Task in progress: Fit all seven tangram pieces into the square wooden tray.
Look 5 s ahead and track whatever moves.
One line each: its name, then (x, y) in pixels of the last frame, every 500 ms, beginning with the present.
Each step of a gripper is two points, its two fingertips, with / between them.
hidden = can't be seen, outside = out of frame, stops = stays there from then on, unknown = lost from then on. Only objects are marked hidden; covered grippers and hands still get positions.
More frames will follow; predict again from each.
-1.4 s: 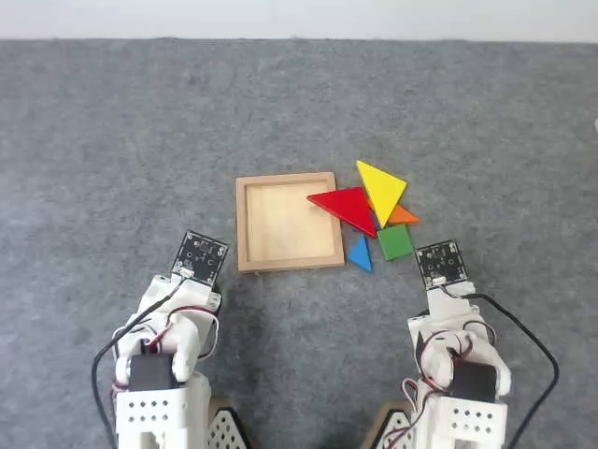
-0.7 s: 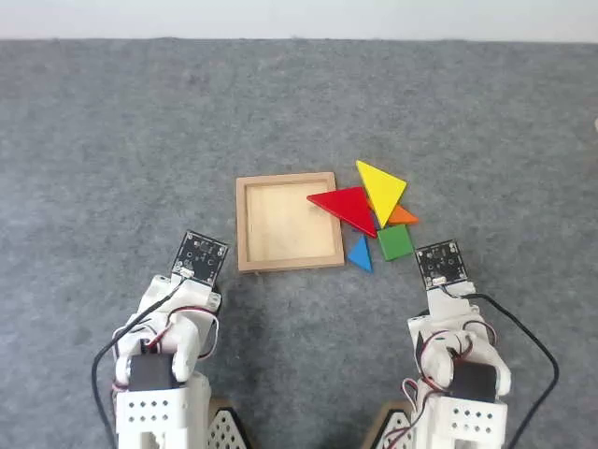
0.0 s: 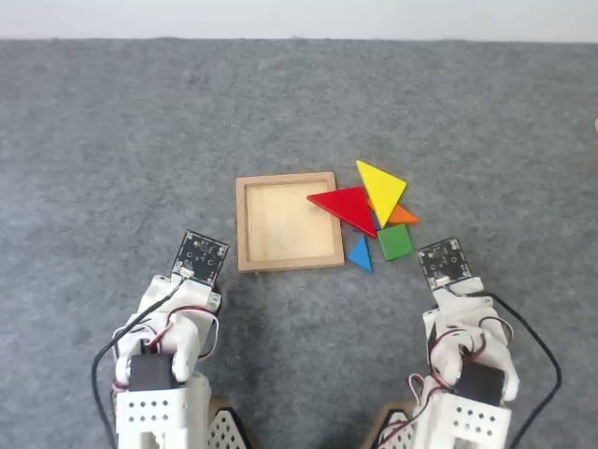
red triangle: (348, 208) (348, 208) (348, 208) (344, 208) (326, 213) (313, 215) (304, 218) (284, 220) (267, 223) stops
yellow triangle: (381, 190) (381, 190) (381, 190) (378, 190) (360, 193) (352, 193) stops
right gripper: (435, 307)/(444, 304) (409, 269)/(418, 266) (384, 231)/(392, 229) (359, 201)/(367, 199) (335, 208)/(343, 205) (319, 213)/(328, 210) (309, 217)/(318, 213) (285, 223)/(294, 219) (259, 229)/(266, 224) (281, 214)/(289, 210) (340, 193)/(349, 190)

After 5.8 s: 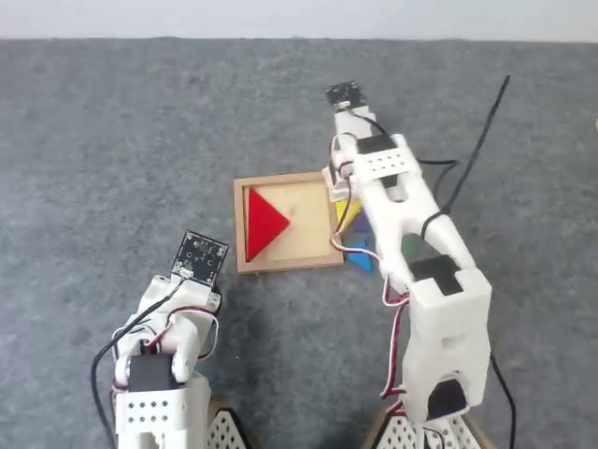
red triangle: (263, 224) (257, 225) (229, 232) (202, 239) (189, 241) stops
yellow triangle: (348, 199) (343, 205) (317, 218) (292, 231) (282, 245) (282, 253) (285, 255) (285, 254) (285, 254) (286, 254) (304, 249)
square wooden tray: (288, 223) (282, 224) (255, 230) (227, 236) (215, 239) stops
right gripper: (345, 196)/(353, 194) (329, 204)/(337, 201) (310, 210)/(318, 207) (291, 217)/(299, 213) (276, 226)/(284, 222) (268, 236)/(276, 231) (279, 244)/(287, 240) (280, 248)/(289, 245) (275, 251)/(284, 247) (276, 249)/(286, 246) (286, 245)/(304, 240)

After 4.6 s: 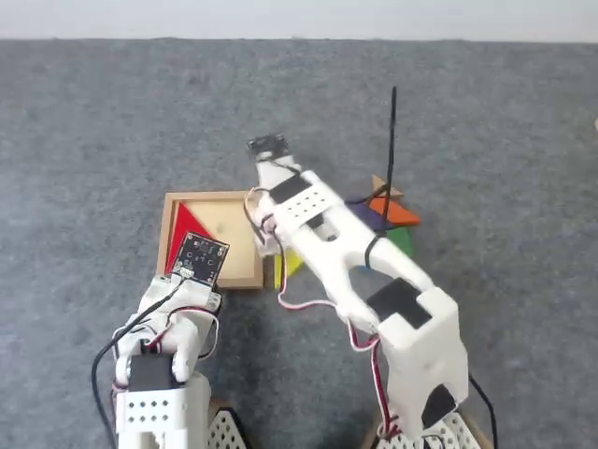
red triangle: (186, 241) (186, 241) (186, 241) (186, 241) (186, 241) (186, 241) (186, 241) (186, 241) (186, 241) (186, 241) (198, 242)
yellow triangle: (287, 254) (308, 248) (329, 242) (338, 243) stops
square wooden tray: (211, 240) (211, 240) (211, 240) (211, 240) (211, 240) (211, 240) (211, 240) (211, 240) (211, 240) (211, 240) (223, 240)
orange parallelogram: (392, 211) (399, 208) (406, 205) stops
small blue triangle: (363, 260) (364, 260) (365, 261) (367, 262) (369, 263) hidden (372, 270) stops
left gripper: (204, 286)/(213, 289) (204, 286)/(213, 289) (204, 286)/(213, 289) (204, 286)/(213, 289) (204, 286)/(213, 289) (204, 286)/(213, 289) (204, 286)/(213, 289) (204, 286)/(213, 289) (165, 270)/(175, 272) (128, 244)/(137, 246) (148, 235)/(157, 238)
right gripper: (277, 249)/(287, 245) (288, 244)/(308, 239) (300, 239)/(329, 233) (313, 244)/(346, 236) (323, 245)/(358, 238) (331, 236)/(363, 230) (344, 216)/(372, 210) (363, 228)/(390, 223) (371, 263)/(396, 257) stops

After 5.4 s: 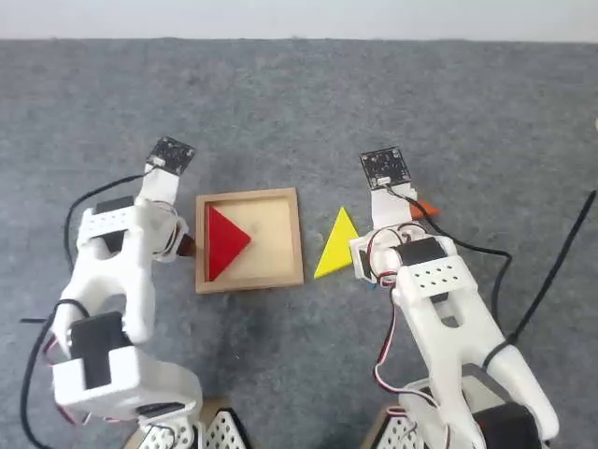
yellow triangle: (341, 246) (341, 246) (341, 246) (341, 246) (341, 241) (340, 237) (339, 238) (324, 249) (323, 276) (325, 282) (324, 283)
small blue triangle: (373, 270) hidden hidden hidden hidden hidden hidden (363, 263) (362, 263) hidden hidden
left gripper: (185, 245)/(193, 249) (168, 244)/(178, 246) (182, 266)/(192, 269) (167, 267)/(176, 267) (123, 275)/(132, 273) (100, 282)/(109, 278) (107, 281)/(116, 278) stops
right gripper: (371, 268)/(395, 262) (359, 270)/(383, 265) (342, 272)/(367, 269) (329, 267)/(355, 267) (324, 256)/(352, 257) (322, 244)/(351, 246) (321, 235)/(349, 239) (323, 234)/(346, 237) (325, 235)/(345, 236) (309, 269)/(331, 267) (307, 286)/(329, 287)

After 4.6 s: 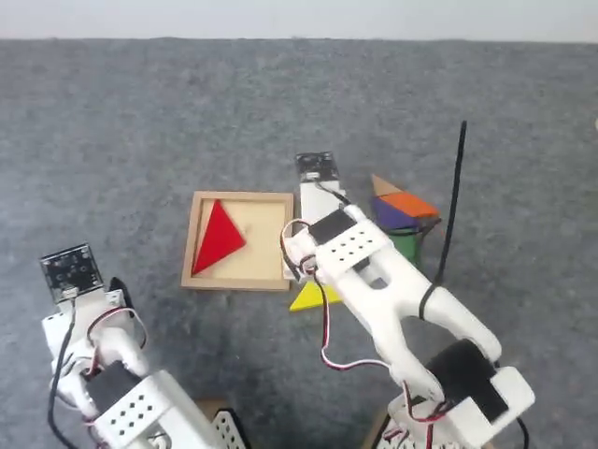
yellow triangle: (325, 282) (324, 283) (333, 257) (345, 235) (346, 226) (344, 224) (342, 221) (340, 219) (344, 225) (349, 232) (349, 235)
right gripper: (306, 277)/(327, 275) (307, 288)/(330, 290) (323, 265)/(341, 267) (342, 243)/(357, 243) (339, 238)/(357, 235) (329, 240)/(350, 234) (332, 236)/(352, 232) (332, 225)/(355, 221) (331, 227)/(359, 222) (330, 234)/(362, 228) (328, 237)/(363, 230)

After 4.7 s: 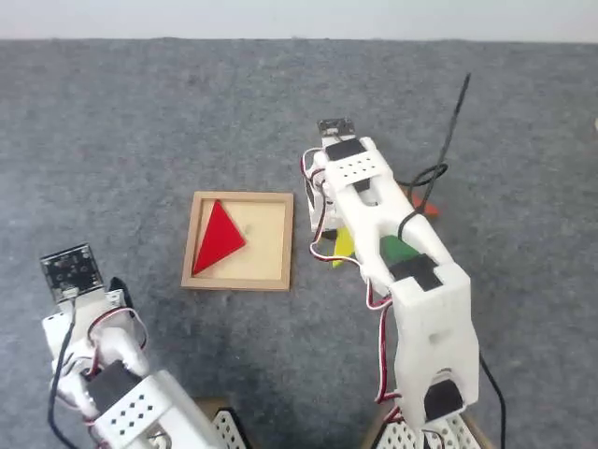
yellow triangle: (351, 235) (348, 235) (345, 235) (344, 261) (343, 266) (336, 246) (330, 226) (327, 219) (326, 219) stops
right gripper: (330, 237)/(363, 230) (327, 237)/(362, 230) (324, 237)/(361, 229) (332, 239)/(357, 230) (333, 259)/(349, 254) (340, 241)/(354, 237) (347, 222)/(358, 219) (339, 212)/(351, 212) (320, 208)/(337, 213) (312, 209)/(331, 217) (311, 211)/(329, 219)

